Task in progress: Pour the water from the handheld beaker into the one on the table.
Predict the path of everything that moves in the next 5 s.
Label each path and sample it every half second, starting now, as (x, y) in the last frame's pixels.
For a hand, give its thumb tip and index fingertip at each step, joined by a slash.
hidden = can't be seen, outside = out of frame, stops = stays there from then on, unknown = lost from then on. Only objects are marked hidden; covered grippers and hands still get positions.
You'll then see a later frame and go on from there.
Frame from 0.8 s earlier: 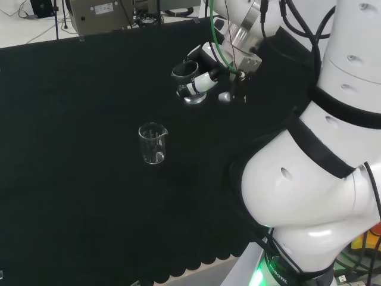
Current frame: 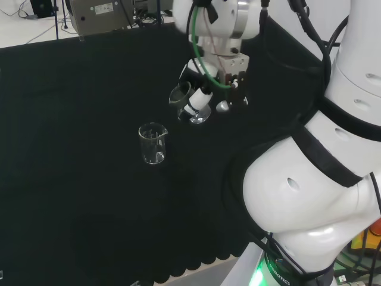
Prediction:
clear glass beaker: (190, 103) (185, 107) (179, 110) (174, 114) (175, 112) (176, 112) (174, 113) stops
robot hand: (183, 117)/(181, 82) (179, 121)/(175, 87) (175, 125)/(169, 92) (171, 129)/(164, 97) (173, 128)/(165, 97) (174, 129)/(165, 97) (172, 129)/(163, 98) (170, 129)/(162, 99) stops

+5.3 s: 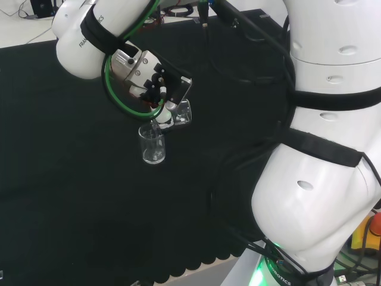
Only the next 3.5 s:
clear glass beaker: (171, 115) (171, 115) (170, 114) (169, 114) (168, 113) (168, 110) (168, 107) (171, 105)
robot hand: (168, 130)/(159, 101) (169, 130)/(159, 102) (168, 130)/(158, 102) (168, 129)/(157, 102) (166, 128)/(157, 100) (164, 126)/(157, 97) (164, 124)/(158, 93) (166, 120)/(161, 89)

